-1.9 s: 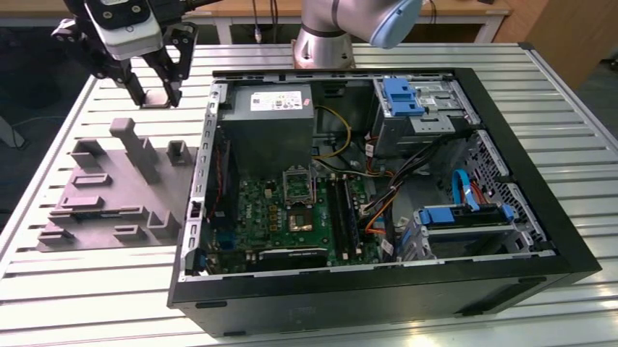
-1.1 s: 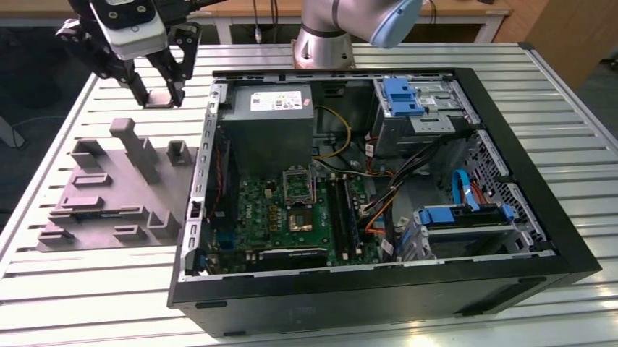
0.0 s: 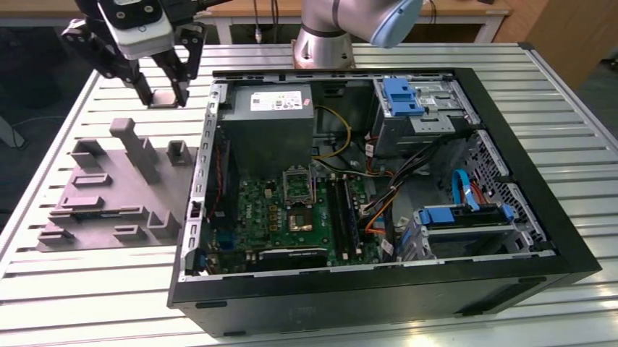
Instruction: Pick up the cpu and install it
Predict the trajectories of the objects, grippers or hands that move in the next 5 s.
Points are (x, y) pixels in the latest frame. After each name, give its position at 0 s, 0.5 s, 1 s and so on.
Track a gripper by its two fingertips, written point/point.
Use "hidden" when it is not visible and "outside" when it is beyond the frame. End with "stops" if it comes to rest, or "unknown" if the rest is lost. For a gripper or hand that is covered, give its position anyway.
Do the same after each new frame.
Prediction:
silver square CPU: (163, 98) (165, 98) (167, 98) (168, 98) (169, 98) (171, 98) (173, 98) (176, 98) (179, 98) (181, 99) (184, 99)
gripper: (183, 106)/(153, 107) (185, 106)/(154, 107) (186, 106)/(156, 107) (188, 106)/(157, 107) (189, 106)/(159, 107) (190, 106)/(160, 107) (192, 106)/(162, 106) (195, 106)/(165, 106) (198, 106)/(168, 106) stops

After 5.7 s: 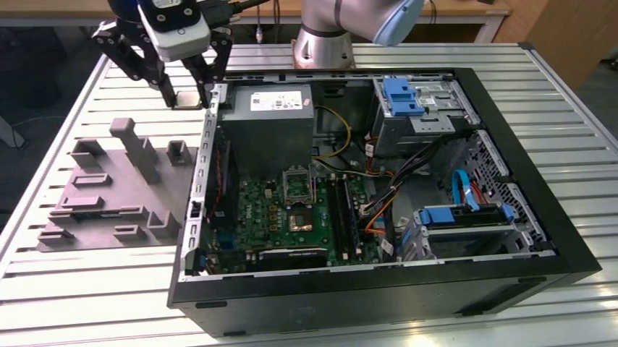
silver square CPU: (187, 99) (191, 99) (194, 99) (196, 99) (198, 99) (200, 99) (201, 99) (202, 99) (203, 99) (208, 99) (213, 99)
gripper: (207, 108)/(176, 108) (210, 107)/(180, 108) (213, 107)/(182, 108) (215, 107)/(185, 108) (217, 107)/(187, 107) (220, 107)/(190, 107) (222, 107)/(192, 107) (223, 107)/(193, 107) (223, 107)/(193, 107) (224, 107)/(193, 107) (231, 106)/(201, 107)

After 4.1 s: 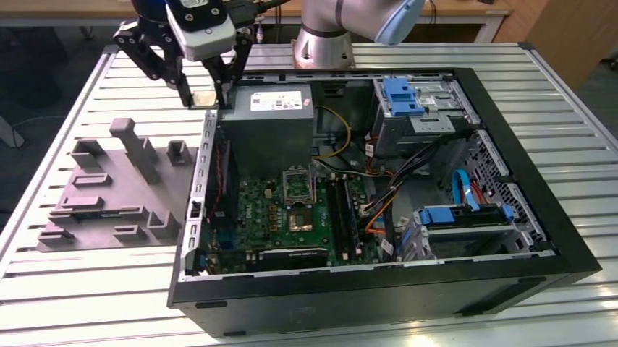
silver square CPU: (204, 99) (209, 99) (214, 99) (218, 98) (221, 98) (223, 98) (226, 99) (228, 99) (231, 100) (234, 100) (240, 100)
gripper: (223, 107)/(193, 107) (224, 107)/(194, 107) (232, 106)/(202, 107) (237, 106)/(207, 106) (241, 106)/(211, 106) (242, 106)/(212, 106) (242, 106)/(212, 107) (242, 108)/(212, 108) (244, 108)/(214, 108) (251, 108)/(221, 108) (258, 107)/(228, 108)

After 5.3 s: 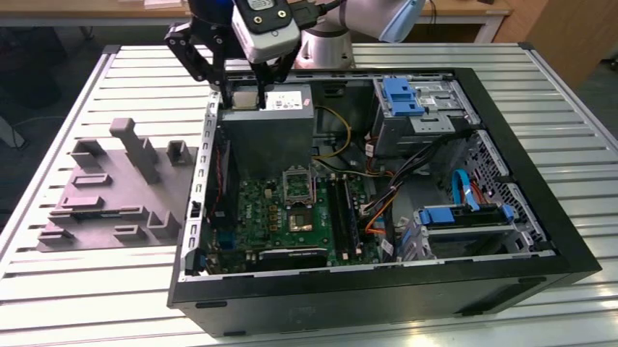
silver square CPU: (244, 100) (251, 100) (258, 100) (265, 100) (271, 100) (274, 101) (278, 103) (283, 105) stops
gripper: (263, 107)/(233, 107) (269, 107)/(239, 107) (276, 106)/(246, 107) (283, 106)/(253, 106) (289, 105)/(259, 106) (293, 105)/(264, 106) (295, 111)/(264, 111) (300, 111)/(270, 112) stops

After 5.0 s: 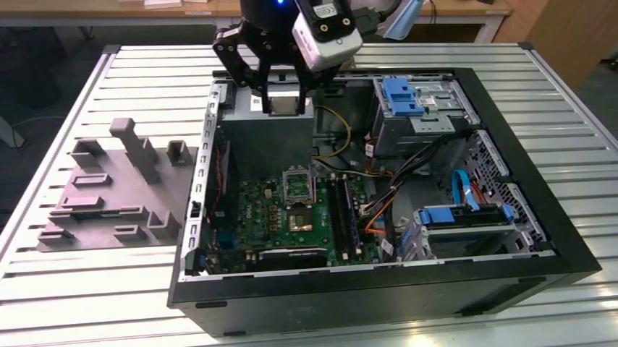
silver square CPU: (284, 105) (284, 107) (284, 108) (284, 110) (284, 111) (284, 114) (284, 120) (284, 126) (285, 130) (285, 134) (287, 140)
gripper: (301, 111)/(271, 112) (301, 114)/(271, 115) (301, 116)/(271, 116) (301, 116)/(271, 116) (301, 117)/(271, 117) (302, 120)/(272, 121) (302, 127)/(272, 128) (302, 133)/(273, 133) (303, 138)/(274, 138) (303, 139)/(274, 140) (304, 146)/(275, 147)

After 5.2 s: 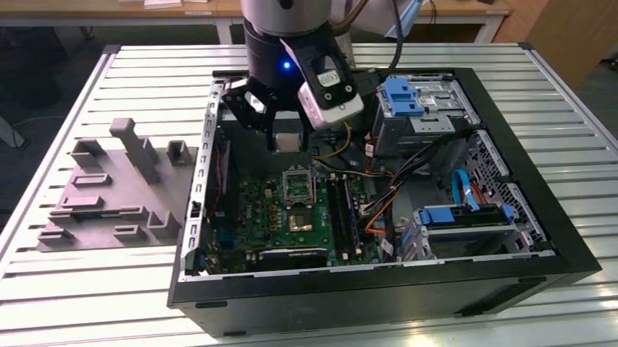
silver square CPU: (288, 143) (288, 144) (289, 146) (290, 147) (290, 147) (290, 151) (291, 155) (292, 158) (294, 162) (294, 166) (294, 171)
gripper: (305, 148)/(276, 149) (307, 151)/(279, 151) (307, 153)/(279, 154) (307, 153)/(279, 154) (307, 153)/(279, 154) (307, 155)/(279, 155) (308, 161)/(280, 161) (309, 165)/(282, 166) (310, 169)/(283, 170) (311, 174)/(284, 175) (311, 178)/(284, 180)

